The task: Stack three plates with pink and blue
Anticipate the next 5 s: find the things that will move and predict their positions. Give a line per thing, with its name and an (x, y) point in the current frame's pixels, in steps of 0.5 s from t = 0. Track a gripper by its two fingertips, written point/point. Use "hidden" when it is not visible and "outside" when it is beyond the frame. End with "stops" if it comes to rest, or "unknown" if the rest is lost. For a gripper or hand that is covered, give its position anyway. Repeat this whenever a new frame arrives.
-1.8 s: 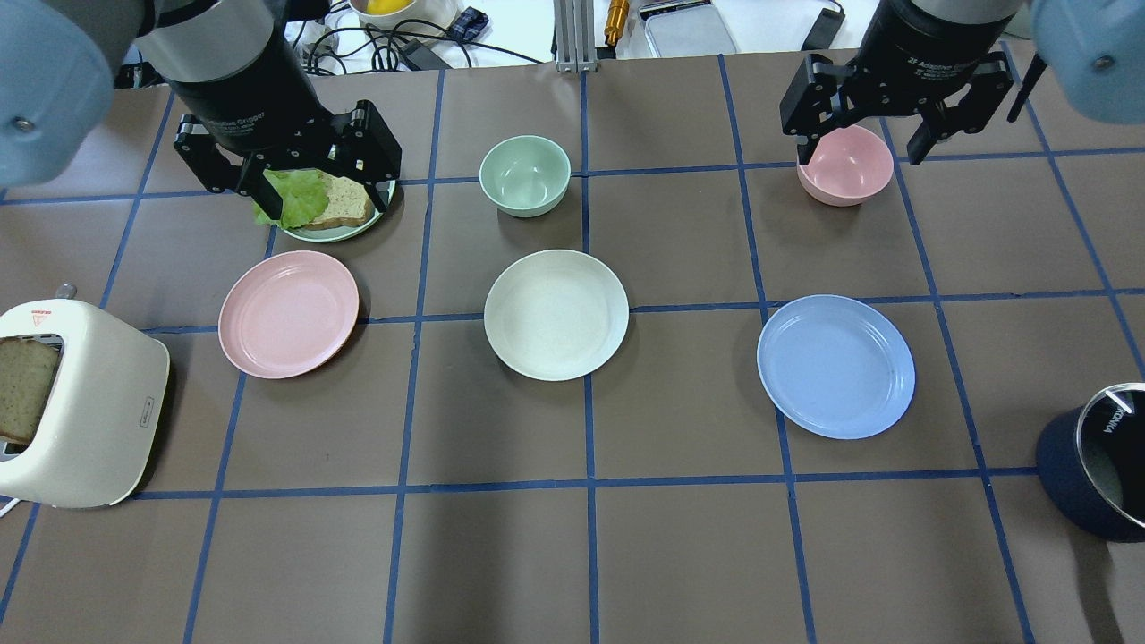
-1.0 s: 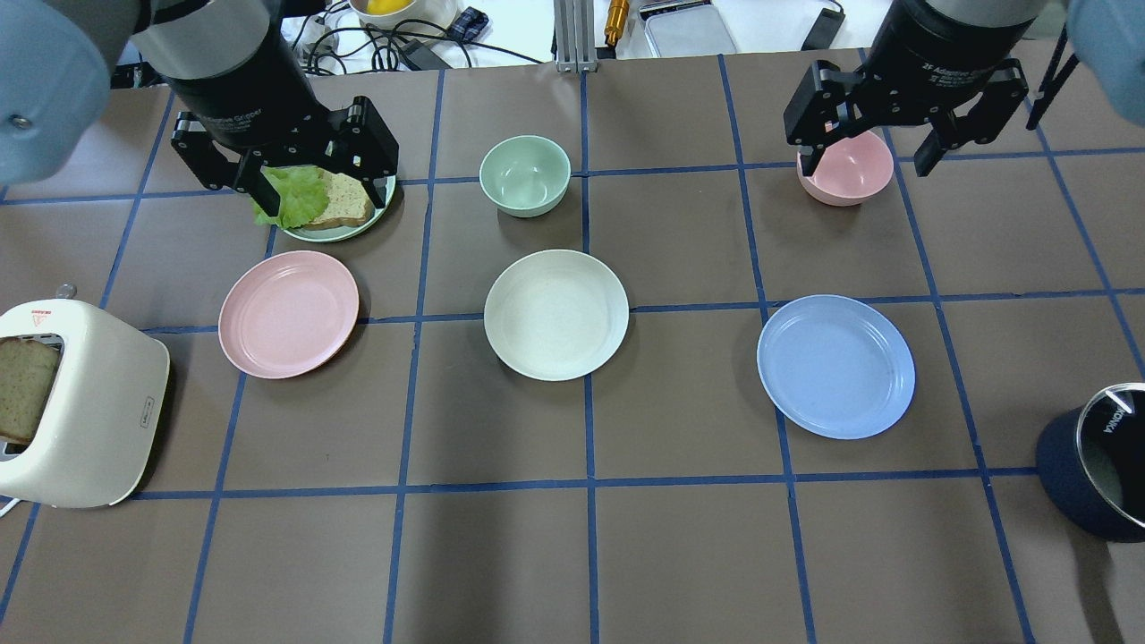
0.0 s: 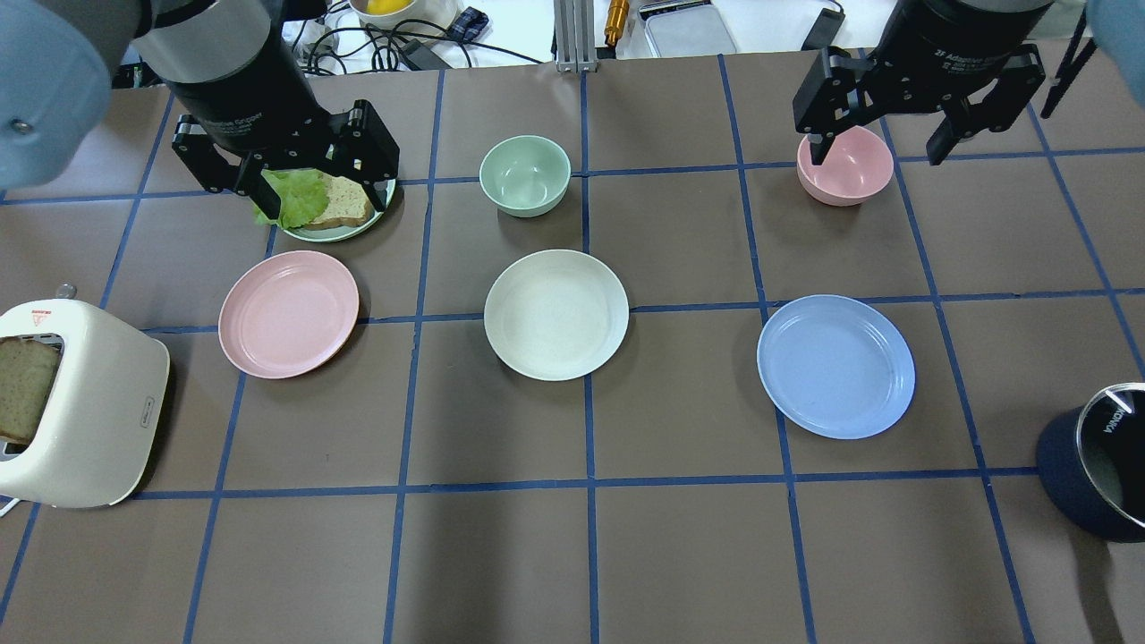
pink plate: (288, 315) (288, 315) (288, 315) (288, 315) (288, 314) (294, 308) (314, 290) (408, 276) (505, 270) (529, 285) (550, 304)
robot's left gripper: (282, 212)/(379, 204) (286, 220)/(381, 214) (329, 259)/(406, 255) (329, 292)/(395, 294) (329, 308)/(379, 311) (356, 314)/(358, 314) (378, 290)/(380, 290) (476, 270)/(478, 271) (574, 270)/(577, 270) (605, 290)/(607, 290) (617, 305)/(619, 306)
robot's right gripper: (817, 156)/(924, 156) (815, 163)/(921, 164) (811, 173)/(912, 172) (883, 213)/(972, 217) (898, 270)/(975, 275) (885, 321)/(954, 321) (901, 359)/(959, 363) (892, 366)/(948, 372) (892, 369)/(939, 375) (896, 368)/(921, 371) (908, 366)/(910, 366)

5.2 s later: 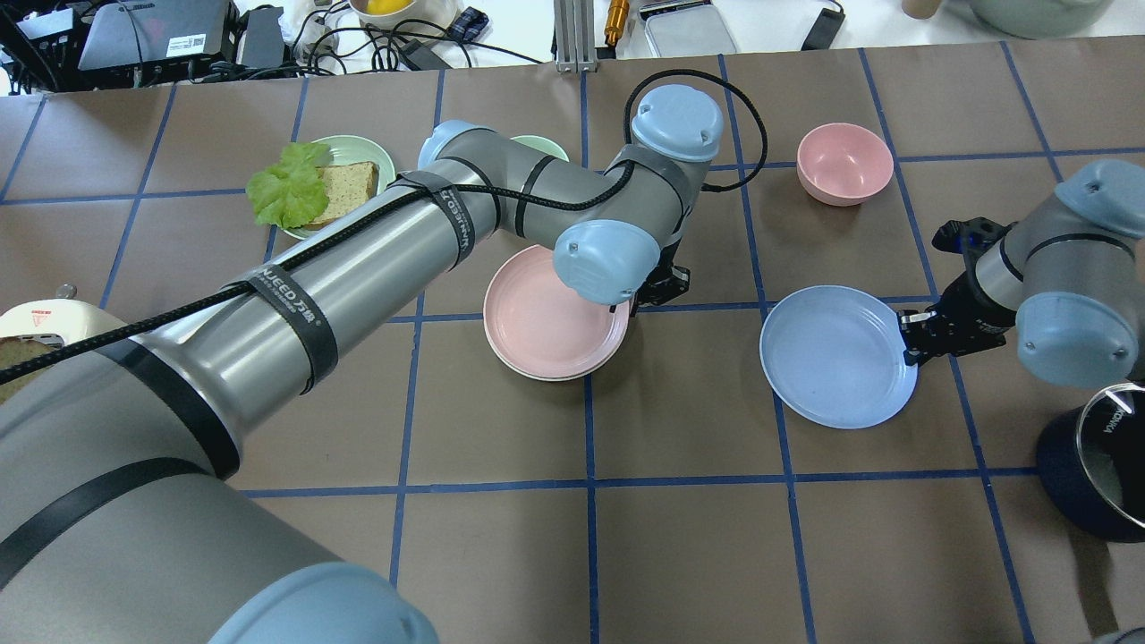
blue plate: (839, 356) (852, 322) (803, 284) (690, 279) (601, 280) (571, 293) (560, 306) stops
robot's left gripper: (617, 306)/(625, 308) (568, 256)/(631, 264) (460, 188)/(538, 184) (374, 180)/(461, 174) (334, 224)/(428, 220) (297, 236)/(386, 227) (273, 250)/(364, 241) (262, 244)/(354, 238) (285, 241)/(376, 235) stops
robot's right gripper: (910, 360)/(913, 361) (928, 324)/(930, 324) (888, 274)/(891, 275) (751, 279)/(754, 279) (671, 294)/(673, 294) (642, 308)/(644, 309) (628, 309)/(645, 314) (664, 232)/(732, 240) (774, 151)/(858, 136) (804, 130)/(902, 111) (800, 132)/(898, 117)

